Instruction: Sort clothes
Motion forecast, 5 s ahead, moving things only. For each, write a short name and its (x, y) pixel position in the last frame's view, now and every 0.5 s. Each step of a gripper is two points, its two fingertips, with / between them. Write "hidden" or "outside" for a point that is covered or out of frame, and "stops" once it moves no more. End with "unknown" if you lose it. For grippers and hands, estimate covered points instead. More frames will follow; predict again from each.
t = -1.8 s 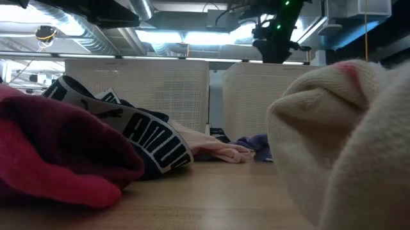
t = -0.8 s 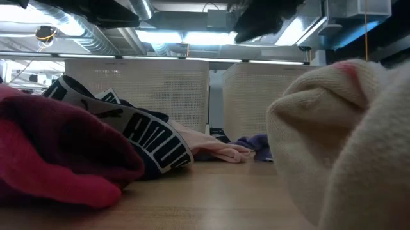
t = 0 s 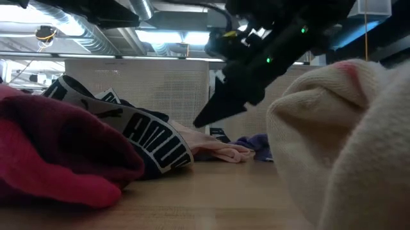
light pink garment: (206, 143) (206, 137) (206, 131) (227, 76) (246, 36) (262, 54) (275, 69) hidden hidden hidden hidden
robot's left gripper: (139, 24)/(138, 20) (139, 24)/(138, 20) (139, 24)/(138, 20) (139, 24)/(138, 20) (139, 24)/(138, 20) (139, 24)/(138, 20) (139, 24)/(138, 20) (139, 24)/(138, 20) (140, 29)/(140, 25) (134, 29)/(133, 21) (97, 63)/(97, 55)
robot's right gripper: (196, 124)/(200, 121) (194, 142)/(197, 139) (191, 111)/(192, 110) (214, 43)/(215, 43) (246, 4)/(248, 4) (264, 30)/(266, 30) (274, 57)/(276, 57) (274, 57)/(284, 57) (257, 24)/(259, 34) (270, 31)/(265, 40) (274, 36)/(268, 45)

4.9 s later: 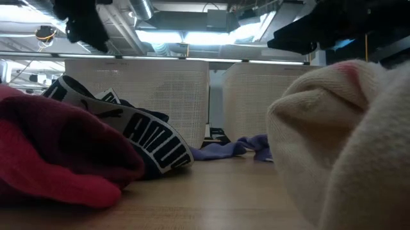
coral pink garment: (19, 118) (19, 118) (19, 118) (38, 111) (122, 82) (158, 78) (180, 75) (188, 69) (225, 45) (266, 38) (279, 76)
robot's left gripper: (107, 52)/(107, 42) (82, 97)/(84, 96) (91, 119)/(92, 120) (106, 102)/(106, 102) (165, 18)/(165, 18) outside outside outside (143, 5)/outside (137, 25)/(135, 19) (137, 25)/(135, 19)
robot's right gripper: (274, 36)/(268, 45) (271, 42)/(266, 51) (264, 44)/(259, 52) (260, 50)/(260, 56) (252, 19)/(251, 29) (208, 19)/(209, 28) (183, 31)/(186, 34) (188, 36)/(189, 36) outside (267, 0)/(268, 0) (276, 56)/(278, 56)

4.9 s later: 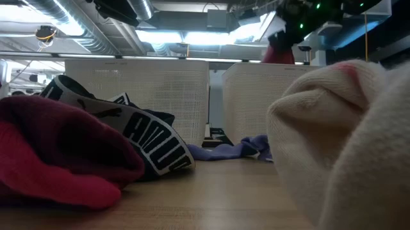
coral pink garment: (278, 73) (281, 86) hidden hidden hidden hidden hidden hidden hidden hidden hidden
maroon and pink sock: hidden hidden hidden hidden hidden hidden hidden hidden (109, 63) (174, 33) (206, 34)
robot's left gripper: (137, 25)/(135, 19) (137, 25)/(135, 20) (136, 26)/(135, 20) (124, 35)/(122, 29) (68, 63)/(62, 56) (37, 101)/(24, 95) (40, 118)/(26, 116) (41, 108)/(40, 108) (119, 20)/(119, 20) outside outside
robot's right gripper: (274, 49)/(275, 48) (278, 64)/(291, 60) (291, 65)/(303, 67) (291, 63)/(300, 69) (272, 25)/(276, 38) (255, 10)/(255, 25) (254, 19)/(254, 34) (255, 20)/(254, 35) (255, 23)/(254, 37) (258, 11)/(251, 29) outside/(228, 18)

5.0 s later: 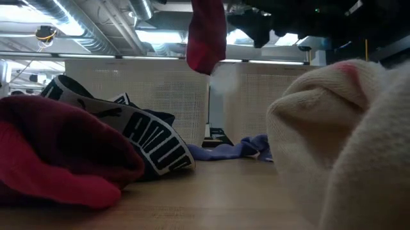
maroon and pink sock: (206, 34) (211, 31) (216, 31) (237, 25) (272, 37) (283, 72) hidden hidden hidden hidden hidden
navy Puma underwear: (116, 130) (116, 130) (116, 130) (116, 130) (116, 130) (116, 130) (116, 130) (118, 130) (120, 130) (122, 130) (150, 134)
robot's left gripper: outside outside outside (153, 17)/(149, 10) (139, 29)/(134, 22) (139, 28)/(135, 22) (140, 29)/(135, 22) (136, 35)/(129, 27) (105, 63)/(87, 53) (132, 123)/(120, 122) (162, 110)/(162, 114)
robot's right gripper: outside/(228, 18) (213, 8)/(207, 21) (209, 17)/(209, 18) (236, 8)/(236, 8) (274, 39)/(274, 38) (291, 81)/(292, 81) (293, 82)/(300, 80) (285, 56)/(293, 61) (284, 15)/(279, 31) outside outside

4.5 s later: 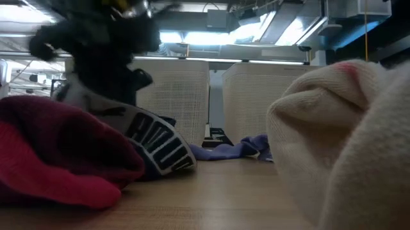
navy Puma underwear: (122, 130) (150, 134) (173, 137) stops
maroon and pink sock: (63, 153) (63, 153) (63, 153) (63, 154) (68, 155) (101, 131) (165, 73) (201, 37) (197, 35) (205, 34) (229, 32)
robot's left gripper: (132, 123)/(120, 122) (162, 110)/(162, 114) (116, 51)/(96, 38) (86, 117)/(57, 113) (76, 147)/(56, 146) (97, 106)/(96, 105) (172, 23)/(172, 23) (187, 19)/(187, 19) (192, 11)/(192, 11) (191, 10)/(191, 9) (150, 27)/(148, 23)
robot's right gripper: outside outside outside outside outside outside outside (202, 17)/(207, 23) (194, 31)/(198, 33) (197, 33)/(198, 33) (232, 22)/(232, 22)

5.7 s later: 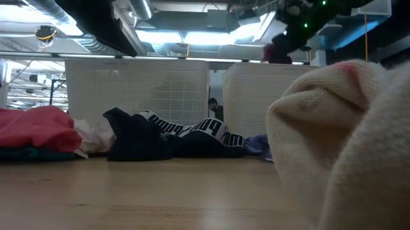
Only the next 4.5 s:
robot's right gripper: (274, 55)/(274, 55) (282, 83)/(289, 81) (278, 68)/(289, 66) (288, 41)/(291, 49) (322, 48)/(314, 59) (325, 77)/(311, 93) (316, 122)/(303, 121) (338, 85)/(300, 116) (384, 97)/(310, 141) (338, 149)/(323, 158)

